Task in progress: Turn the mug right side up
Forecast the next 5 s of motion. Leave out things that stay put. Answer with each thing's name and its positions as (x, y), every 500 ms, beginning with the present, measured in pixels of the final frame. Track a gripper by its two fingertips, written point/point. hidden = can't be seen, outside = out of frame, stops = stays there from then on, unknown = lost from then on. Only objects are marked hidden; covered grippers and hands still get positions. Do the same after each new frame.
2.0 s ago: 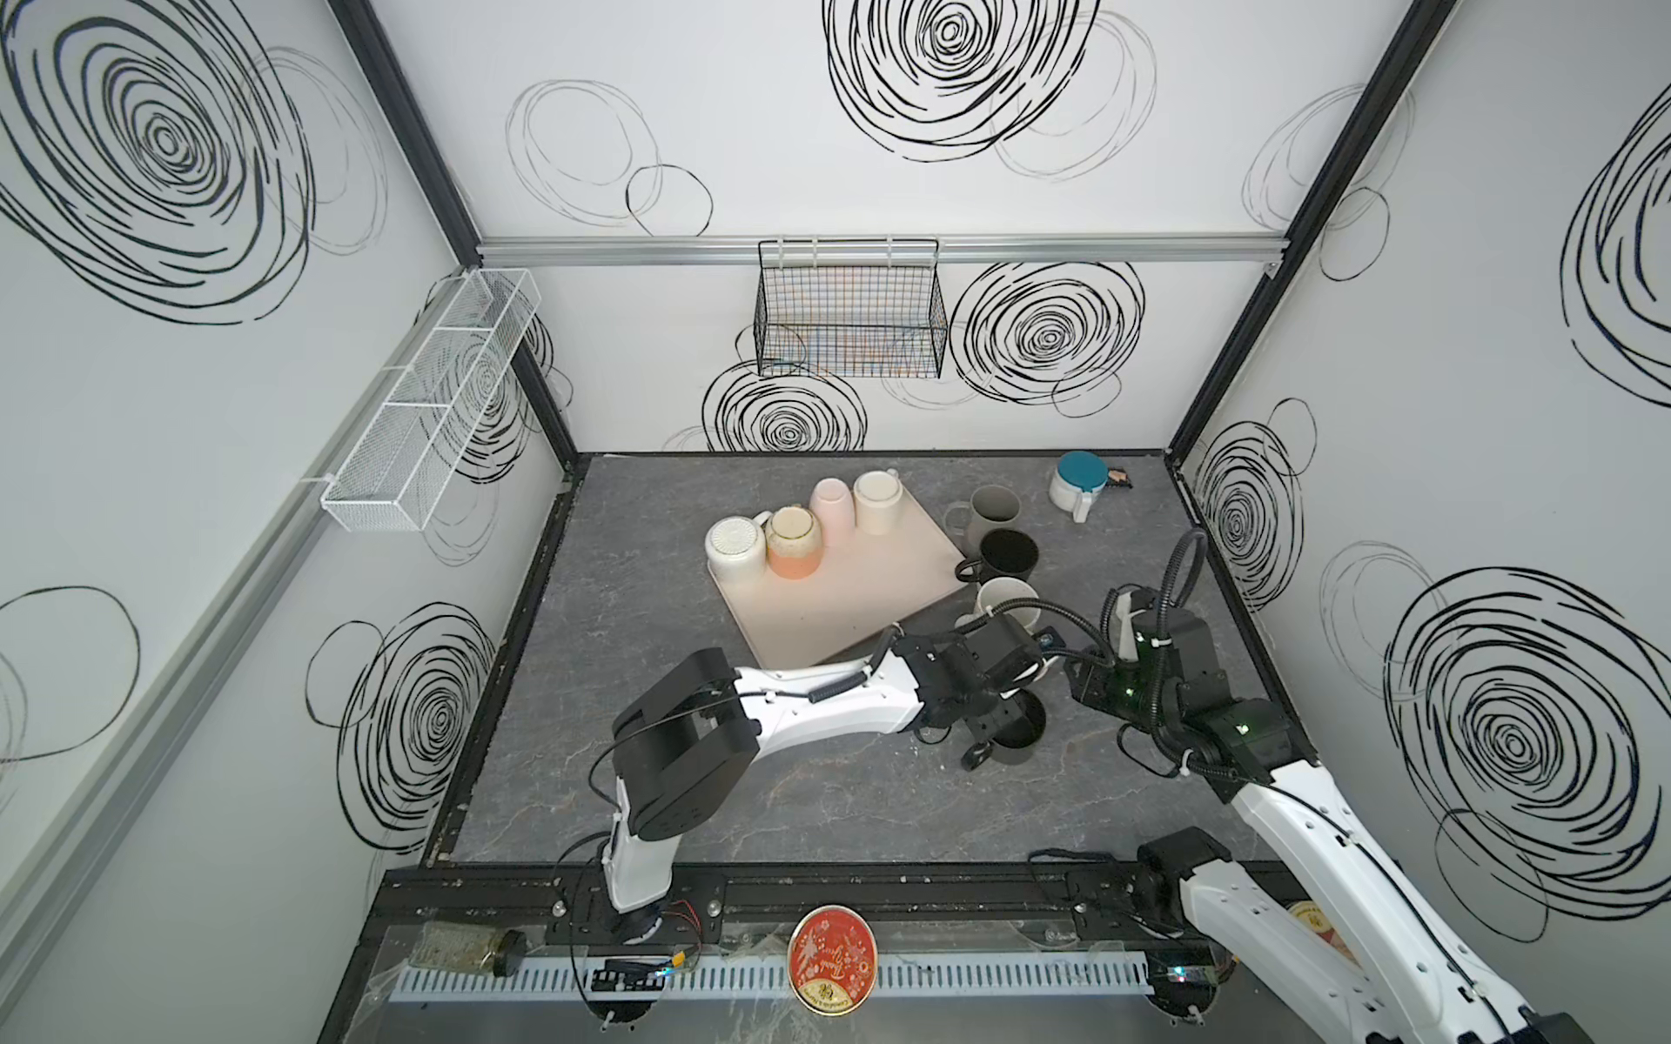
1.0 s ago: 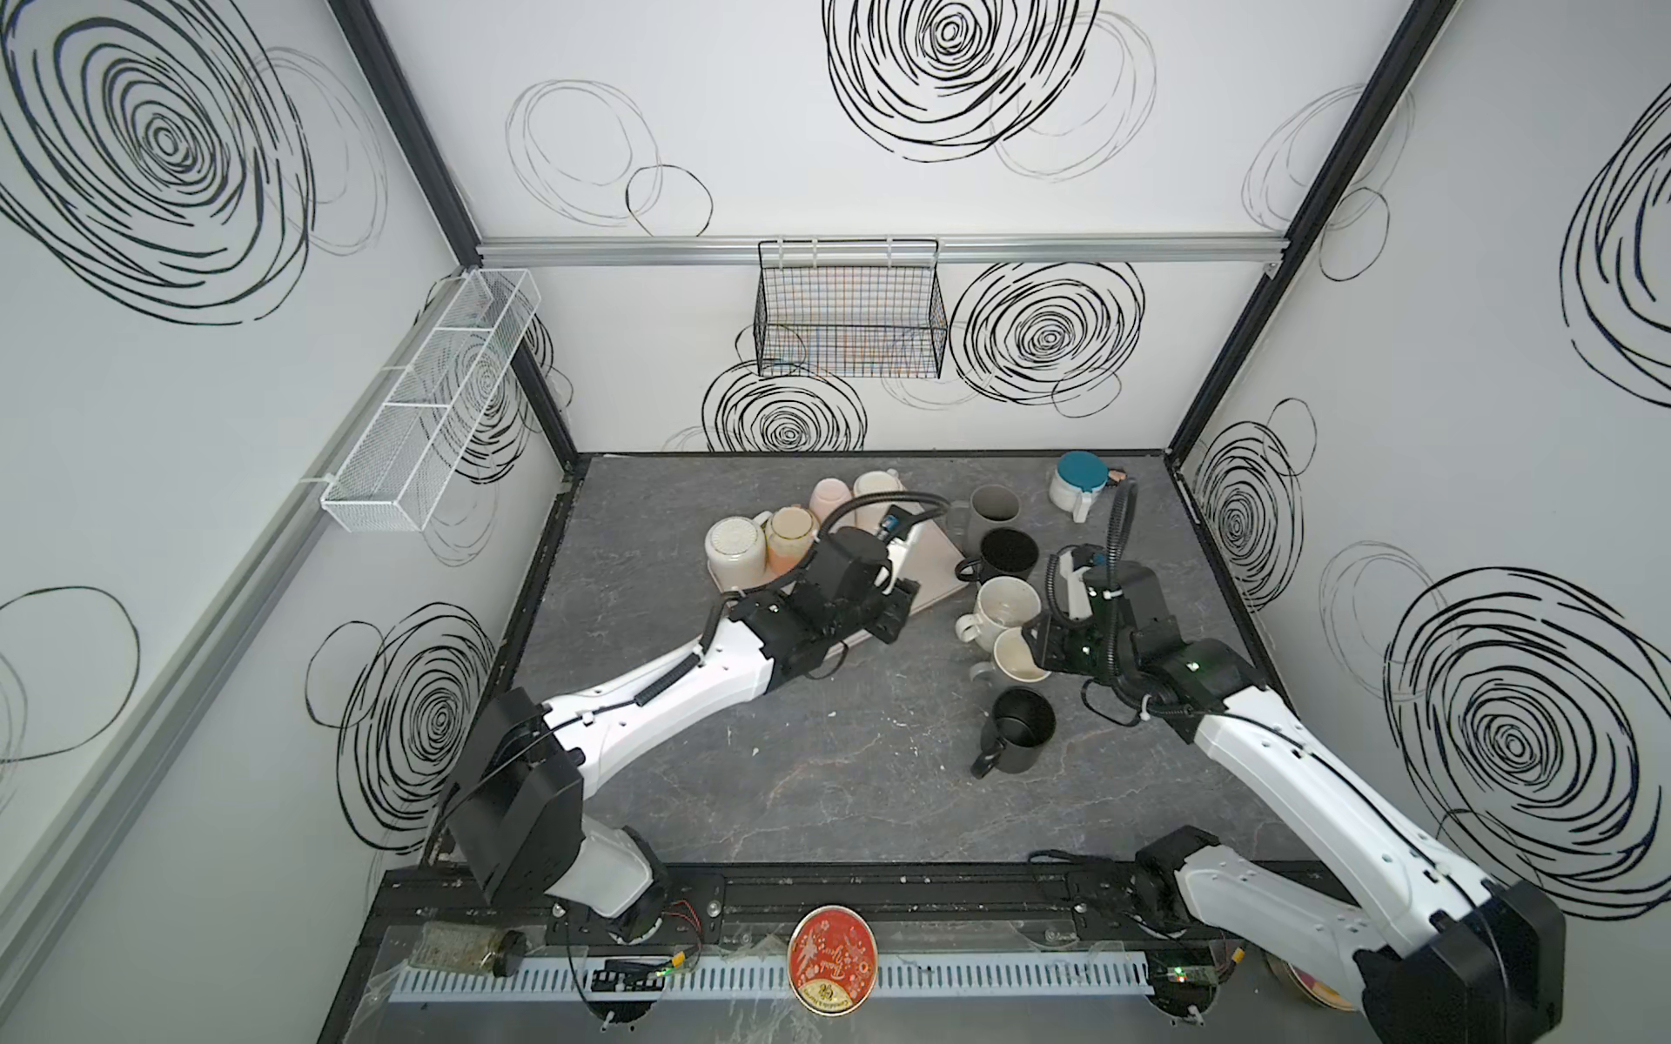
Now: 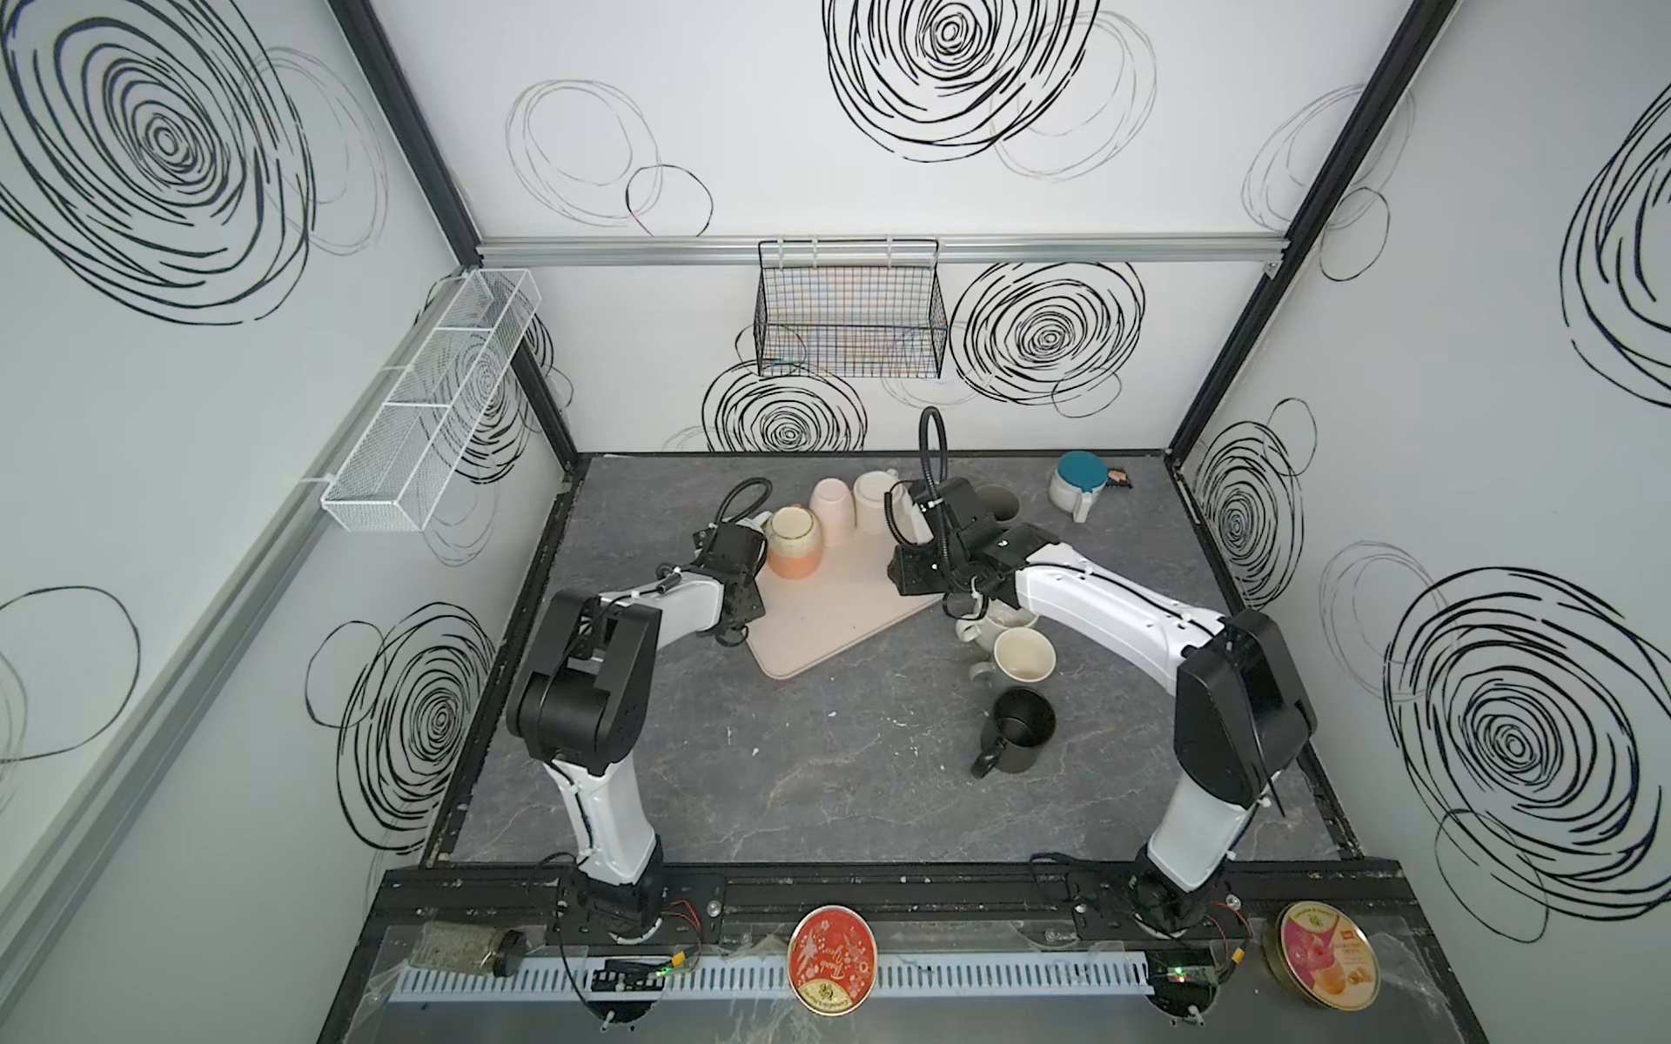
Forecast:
beige tray: (833, 579) (799, 589) (766, 598) (739, 606) stops
orange and cream mug: (794, 540) (757, 551) (721, 563) (694, 575) (703, 590) (718, 611) (765, 624) (763, 618) (760, 616) (747, 609) (746, 610)
large white mug: (736, 551) hidden hidden hidden hidden (629, 582) stops
pink mug: (833, 509) (798, 520) (764, 531) (736, 540) (736, 540) (736, 540) hidden (736, 540) stops
small cream mug: (877, 501) (844, 510) (810, 518) (783, 525) stops
robot's left gripper: (720, 614)/(731, 611) (670, 628)/(671, 627) (606, 644)/(626, 631) (635, 551)/(678, 537) (662, 543)/(699, 534) (697, 571)/(729, 564) (759, 575)/(795, 580) (742, 636)/(776, 634) (725, 637)/(756, 628) (692, 642)/(722, 627) (695, 650)/(728, 637)
robot's right gripper: (890, 571)/(910, 569) (886, 568)/(905, 566) (867, 577)/(886, 575) (849, 583)/(867, 580) (837, 584)/(856, 580) (843, 580)/(862, 576) (828, 561)/(846, 558) (764, 561)/(778, 554) (780, 595)/(787, 592) (762, 638)/(768, 634) (787, 601)/(801, 595)

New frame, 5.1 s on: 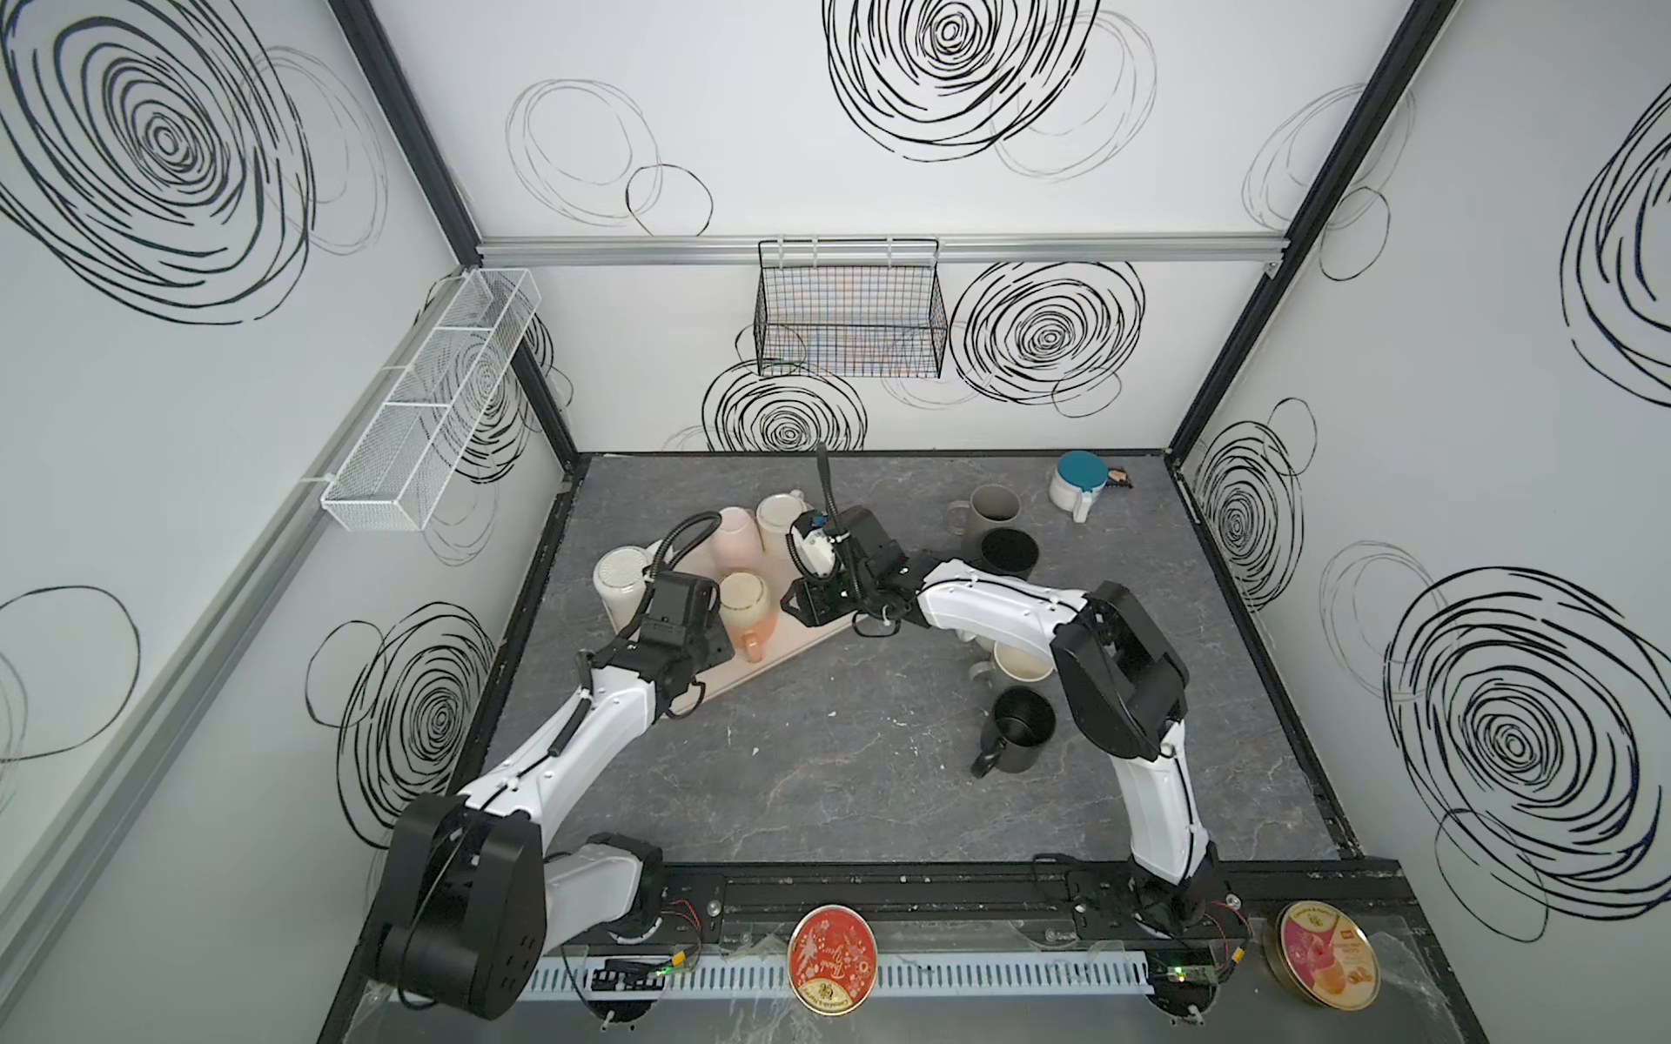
orange and cream mug: (747, 611) (744, 608) (749, 604) (774, 581) (796, 536) (783, 495) (776, 495) (766, 499) (788, 495) (849, 490) (853, 502)
robot's left gripper: (683, 648)/(716, 633) (644, 669)/(677, 647) (647, 681)/(680, 660) (681, 656)/(712, 640) (718, 596)/(747, 586) (738, 550)/(757, 541) (757, 550)/(773, 544) (775, 544)/(785, 541) (790, 536)/(793, 536) (842, 533)/(845, 535) (861, 545)/(864, 548)
robot's right gripper: (781, 606)/(801, 598) (737, 631)/(765, 616) (756, 632)/(768, 627) (800, 611)/(807, 610) (799, 572)/(805, 571) (790, 539)/(794, 536) (784, 542)/(788, 539) (777, 546)/(780, 543) (797, 529)/(806, 518) (925, 507)/(942, 502) (971, 509)/(988, 510)

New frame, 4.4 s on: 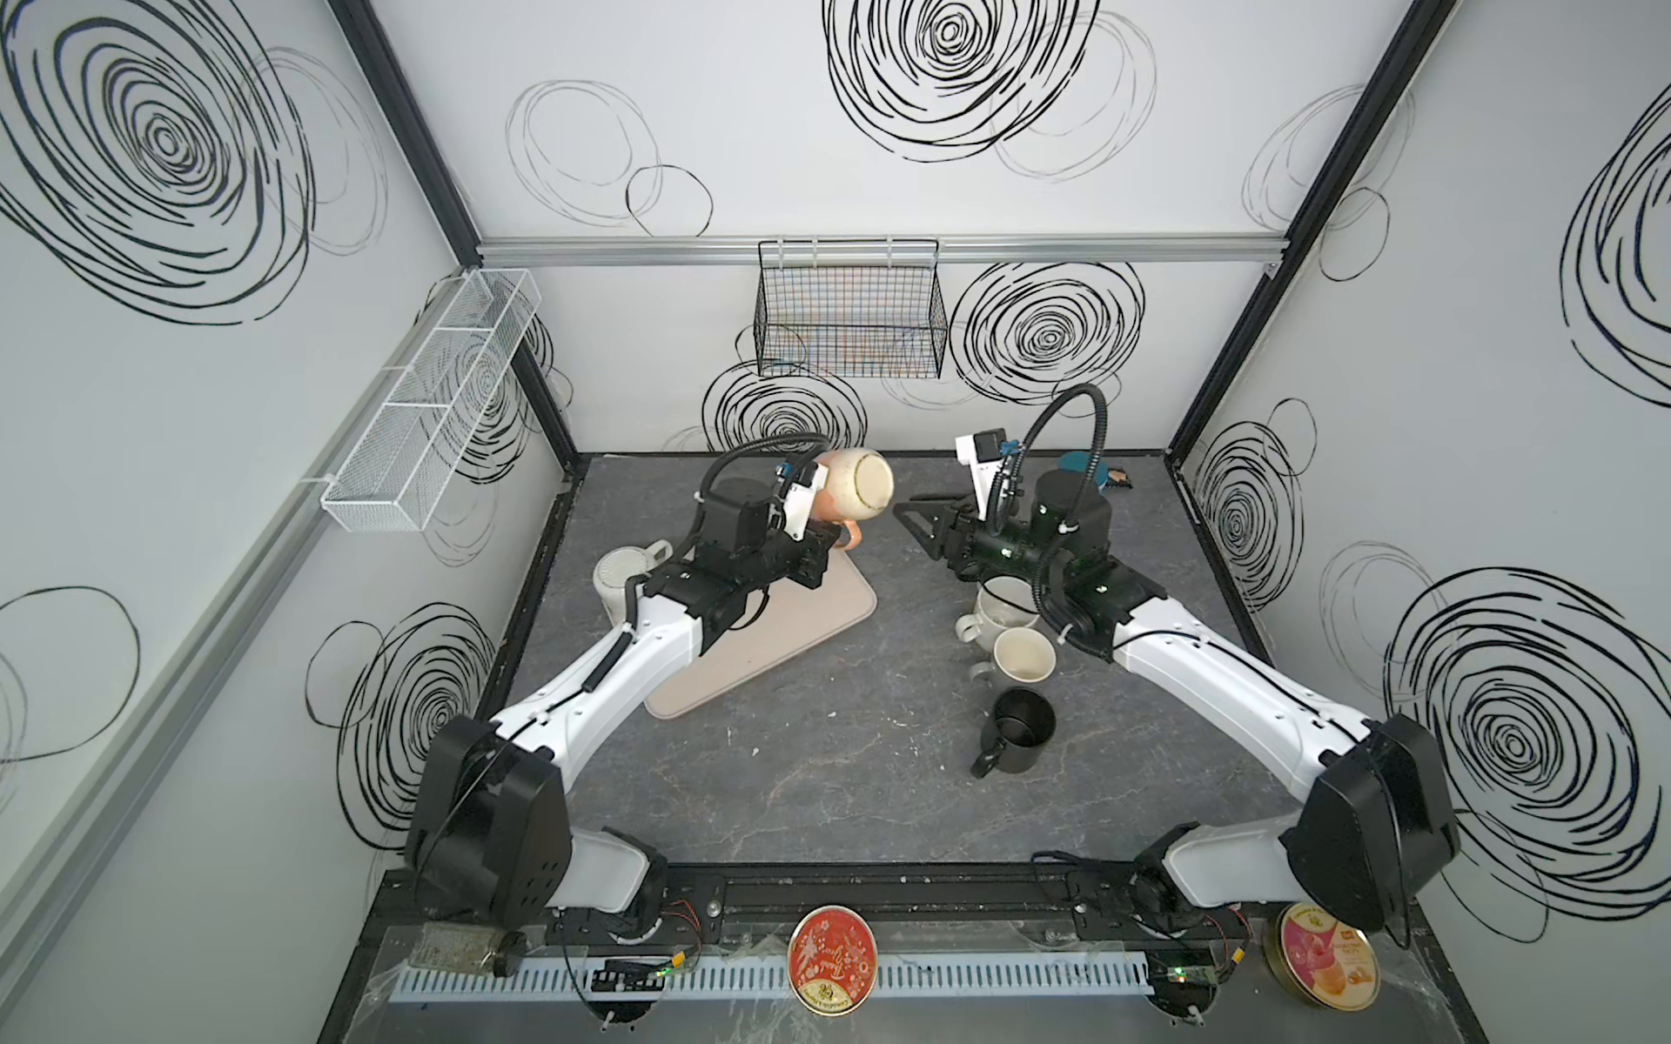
robot's left gripper: (834, 528)/(837, 530) (862, 548)/(864, 550) (835, 552)/(838, 553) (810, 545)/(813, 546) (807, 548)/(810, 549) (794, 542)/(814, 548) (771, 523)/(798, 530) (788, 525)/(800, 529) (820, 539)/(824, 541) (834, 526)/(836, 527) (841, 512)/(843, 513)
robot's right gripper: (895, 506)/(911, 498) (980, 504)/(999, 505) (896, 545)/(912, 545) (839, 553)/(858, 552) (815, 552)/(828, 551) (820, 548)/(825, 548) (835, 535)/(837, 534) (829, 531)/(830, 530) (826, 530)/(826, 528) (829, 520)/(829, 517) (857, 508)/(865, 503)

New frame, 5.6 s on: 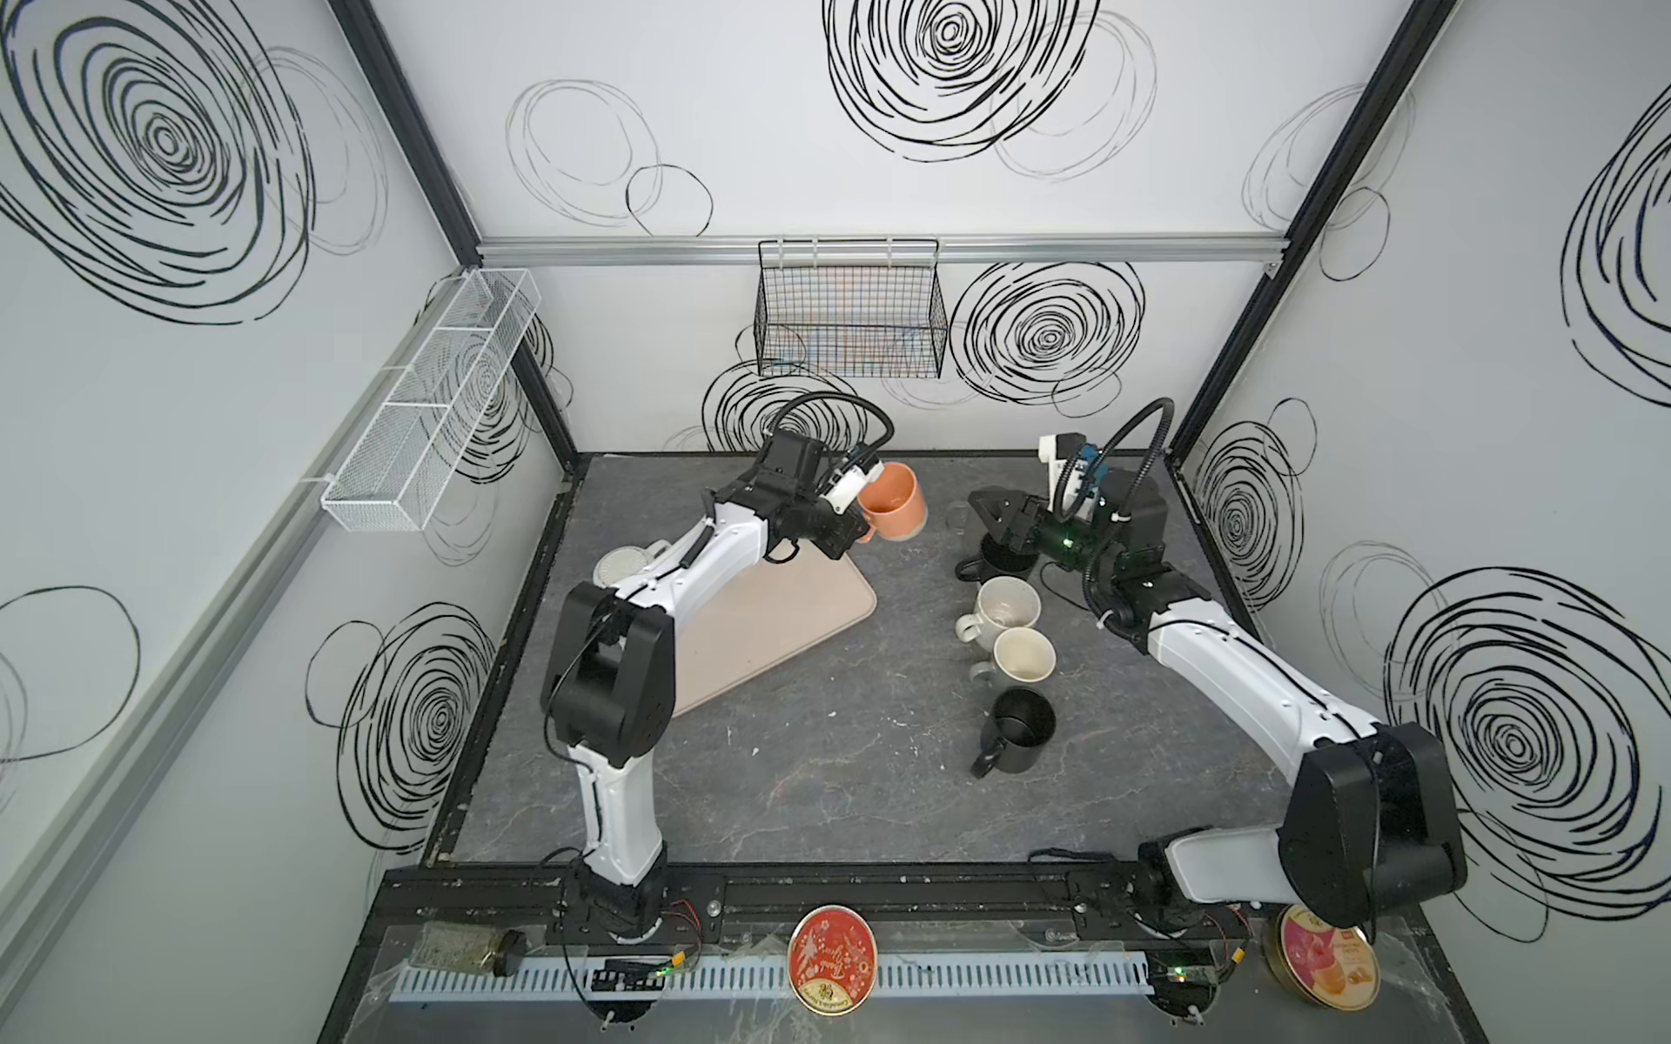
large white mug: (629, 582) (629, 582) (629, 582) (629, 582) (629, 582) (630, 584) (635, 592) (674, 622) (710, 648) stops
robot's left gripper: (861, 522)/(867, 528) (863, 528)/(867, 535) (879, 512)/(882, 520) (870, 502)/(880, 525) (733, 455)/(774, 480) (591, 517)/(643, 516) (609, 541)/(654, 536) (655, 577)/(697, 574) (710, 580)/(755, 583) (656, 594)/(698, 581) (642, 589)/(682, 573)
robot's right gripper: (968, 496)/(985, 497) (987, 506)/(1005, 508) (983, 514)/(1000, 517) (980, 515)/(997, 517) (899, 542)/(918, 539) (841, 577)/(860, 572) (838, 576)/(856, 571) (838, 586)/(857, 581) (798, 632)/(816, 615) (757, 645)/(771, 619) (743, 649)/(756, 622)

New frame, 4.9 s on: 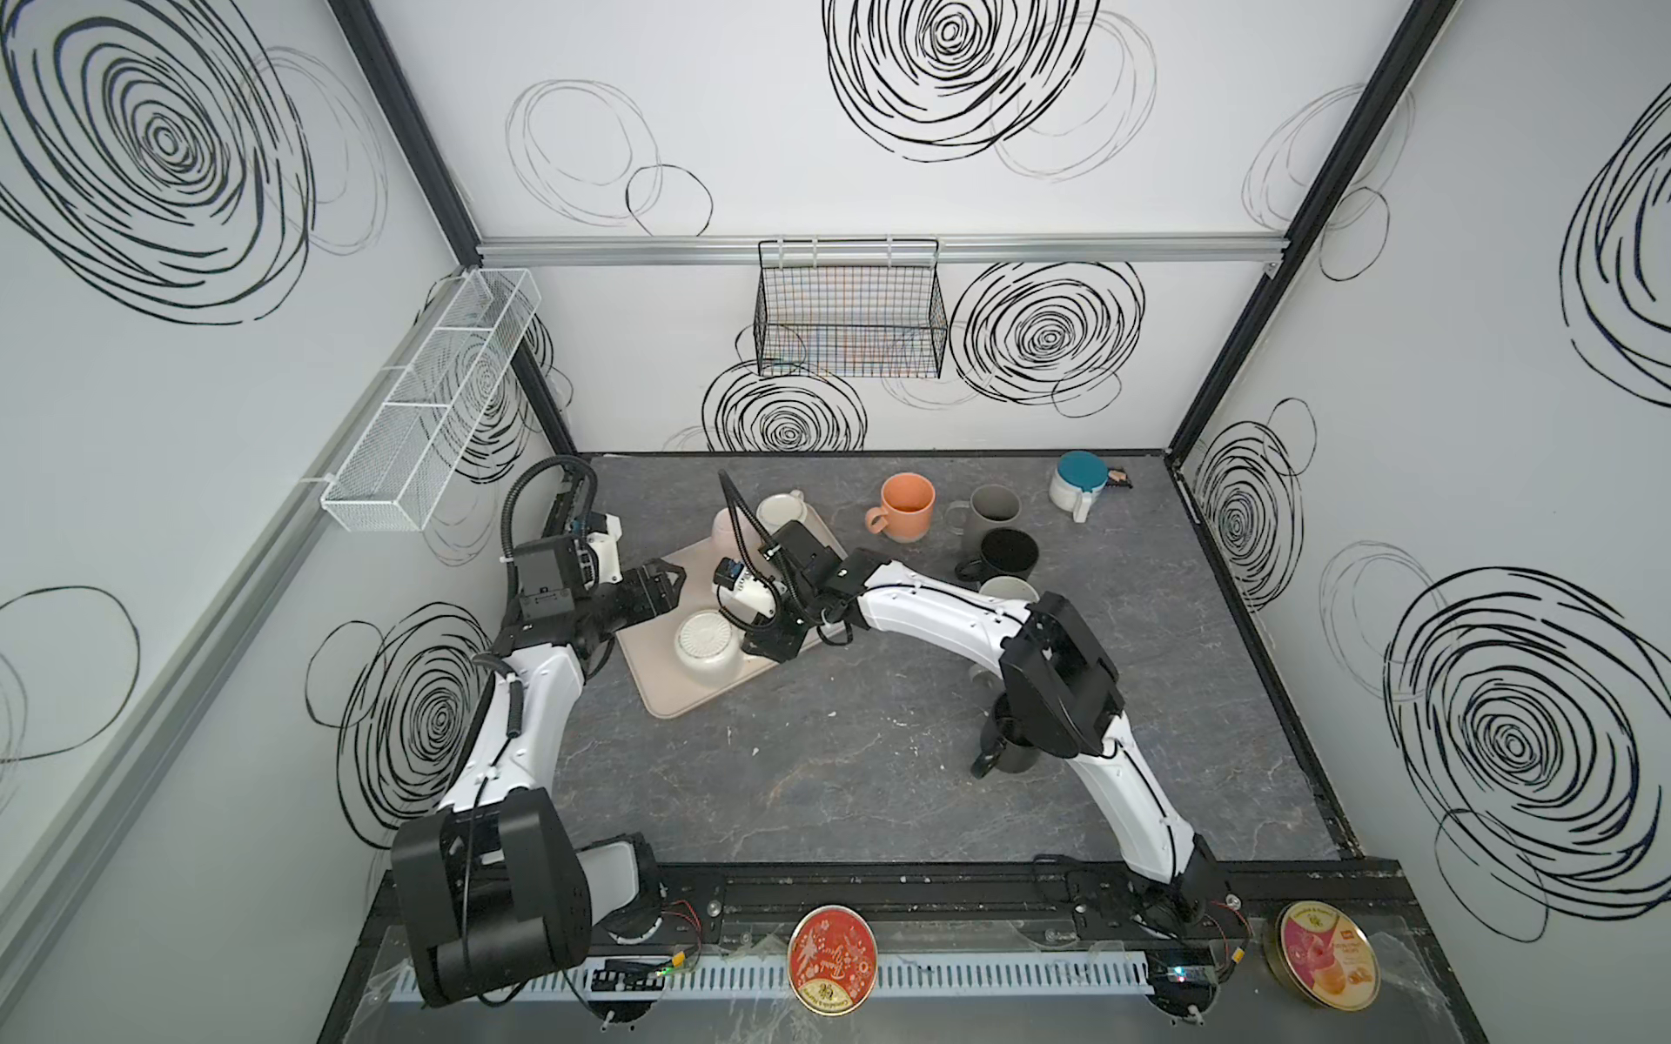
large white mug: (708, 645) (705, 626) (735, 583) (765, 539) (762, 486) (760, 471) (762, 463) (781, 457) (839, 485) (896, 536) (909, 545)
robot's left gripper: (642, 589)/(681, 574) (643, 586)/(682, 571) (644, 579)/(681, 563) (650, 569)/(682, 553) (726, 554)/(755, 559) (743, 521)/(759, 532) (783, 504)/(788, 515) (794, 503)/(796, 506) (807, 500)/(814, 504) (869, 559)/(875, 564) (892, 550)/(898, 557)
robot's right gripper: (745, 650)/(759, 623) (744, 645)/(748, 636) (759, 641)/(762, 634) (795, 594)/(800, 589) (795, 525)/(798, 521) (800, 517)/(802, 512) (801, 514)/(802, 509) (815, 509)/(820, 494) (891, 507)/(909, 492) (976, 508)/(998, 502) (1000, 513)/(1021, 510)

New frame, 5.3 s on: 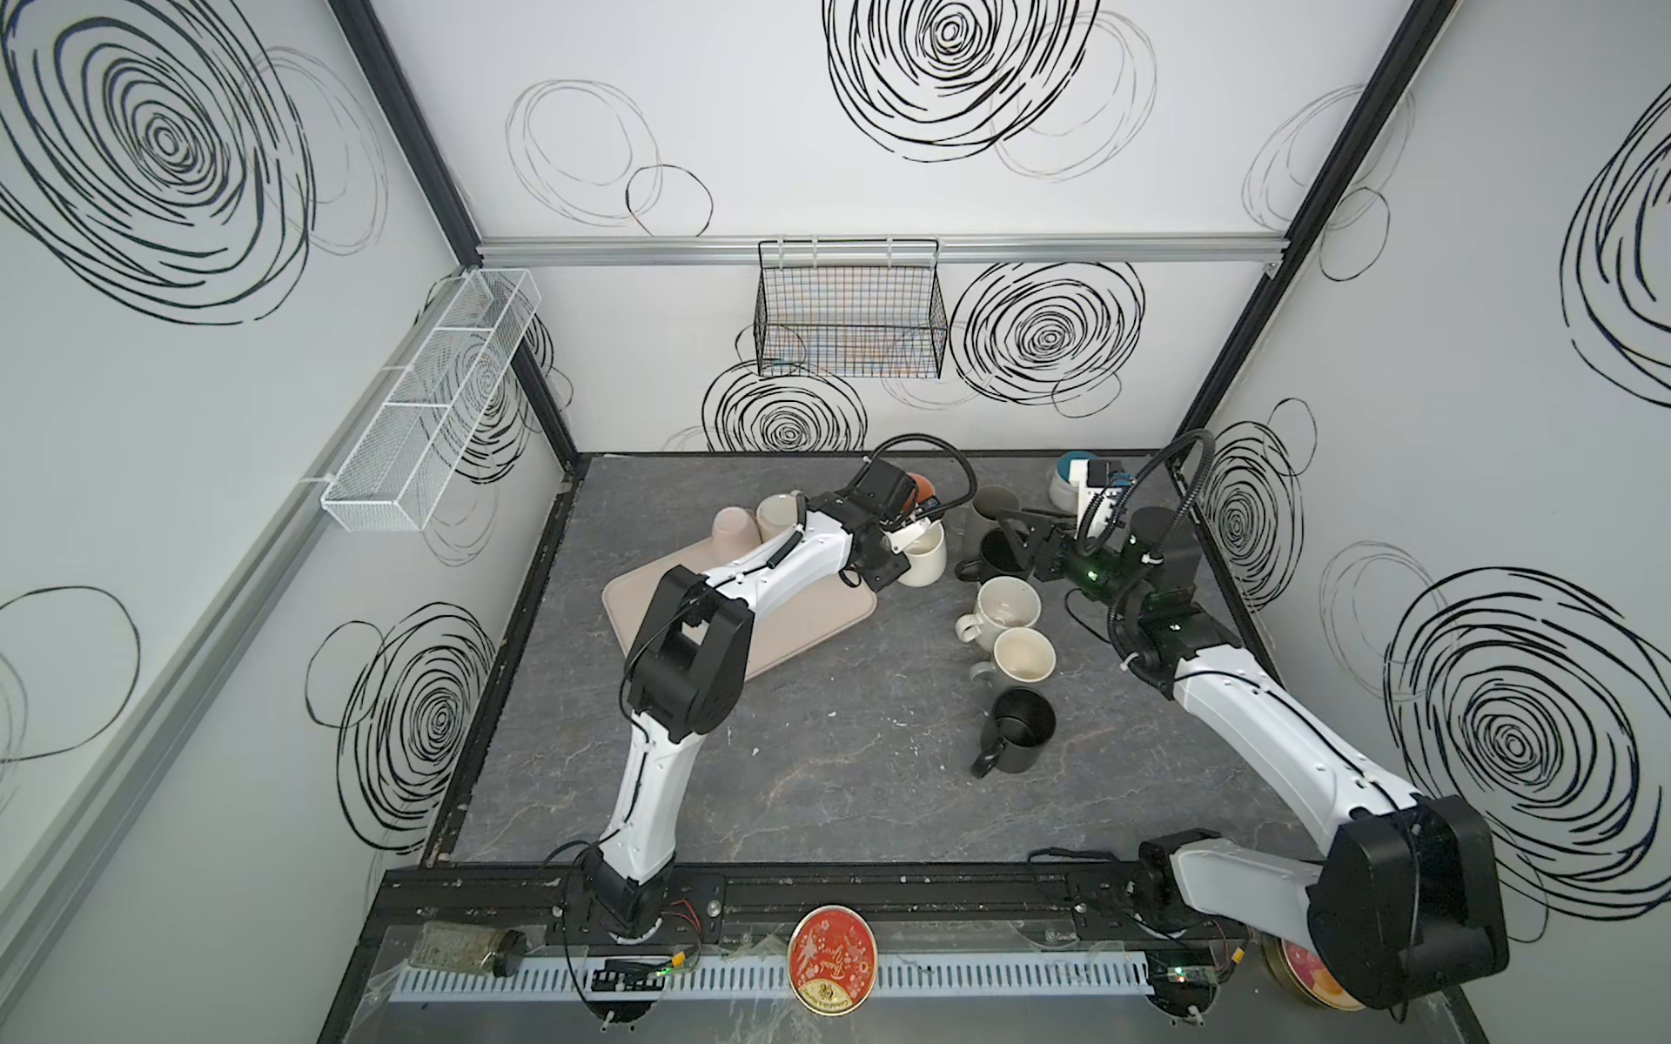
pink mug: (736, 540) (736, 540) hidden hidden (735, 542) (728, 553) (734, 586) (742, 594) (741, 597) (737, 606) (741, 616)
robot's left gripper: (885, 557)/(890, 564) (883, 559)/(887, 566) (879, 540)/(894, 563) (777, 476)/(814, 496) (705, 479)/(746, 482) (726, 515)/(753, 517) (750, 554)/(772, 559) (739, 556)/(769, 563) (717, 622)/(743, 622) (706, 635)/(735, 628) (701, 629)/(730, 620)
robot's right gripper: (999, 514)/(1020, 512) (993, 521)/(1012, 519) (986, 523)/(1005, 522) (923, 532)/(942, 529) (867, 548)/(885, 544) (855, 554)/(873, 550) (841, 562)/(858, 558) (809, 556)/(825, 553) (741, 548)/(754, 540) (740, 573)/(747, 567) (751, 587)/(756, 582)

